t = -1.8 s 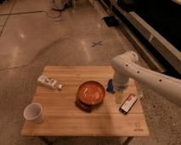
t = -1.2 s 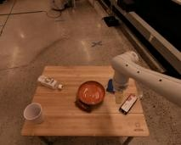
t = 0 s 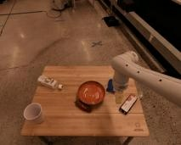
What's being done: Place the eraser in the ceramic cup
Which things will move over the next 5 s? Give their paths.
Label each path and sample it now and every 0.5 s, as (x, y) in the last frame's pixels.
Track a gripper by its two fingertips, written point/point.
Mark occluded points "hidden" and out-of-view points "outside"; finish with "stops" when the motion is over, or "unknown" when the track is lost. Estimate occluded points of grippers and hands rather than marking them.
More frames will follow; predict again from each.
black and white eraser: (128, 104) (128, 104) (128, 104) (128, 104) (128, 104) (132, 104) (134, 104) (132, 105) (127, 102) (122, 98) (116, 93)
robot's right gripper: (117, 103)/(113, 89) (117, 103)/(113, 89) (121, 104)/(116, 89) (126, 108)/(119, 94) (126, 108)/(116, 95) (132, 109)/(120, 97) (135, 109)/(122, 98) (131, 109)/(124, 103) (126, 108)/(124, 104) (118, 101)/(116, 98) (109, 91)/(109, 87)

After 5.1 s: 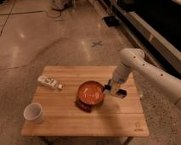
black and white eraser: (115, 92) (107, 87) (105, 86) (94, 85) (81, 87) (68, 89) (59, 93) (59, 93) (48, 89) (36, 85) (23, 92)
robot's right gripper: (108, 89)/(107, 86) (102, 86)/(102, 82) (101, 86)/(100, 82) (89, 85)/(89, 81) (75, 86)/(75, 82) (61, 91)/(61, 86) (57, 93)/(56, 88) (57, 93)/(56, 88) (44, 90)/(43, 85) (32, 87)/(31, 82) (21, 94)/(20, 88)

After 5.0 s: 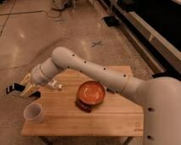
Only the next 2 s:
black and white eraser: (23, 92) (15, 102) (13, 104) (19, 106) (32, 113)
robot's right gripper: (21, 94)/(20, 88) (11, 104)/(10, 98) (11, 108)/(9, 100) (17, 116)/(15, 95) (20, 117)/(18, 96)

